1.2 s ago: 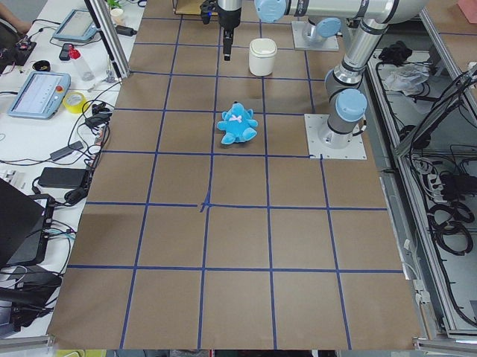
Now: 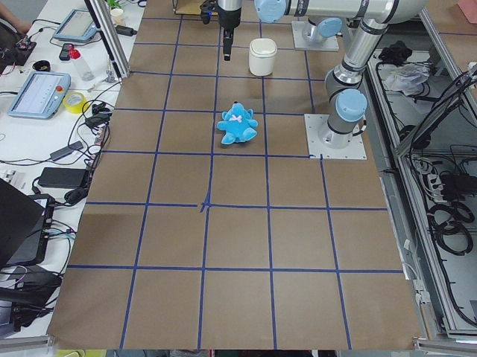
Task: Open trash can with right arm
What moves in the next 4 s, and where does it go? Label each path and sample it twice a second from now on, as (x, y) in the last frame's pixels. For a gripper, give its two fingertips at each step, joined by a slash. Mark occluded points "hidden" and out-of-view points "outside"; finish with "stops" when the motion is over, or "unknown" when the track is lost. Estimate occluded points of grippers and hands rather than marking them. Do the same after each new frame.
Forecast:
right gripper: outside outside (259, 32)/(259, 30) (261, 39)/(261, 37) (263, 46)/(262, 44) (263, 48)/(262, 47) outside outside outside

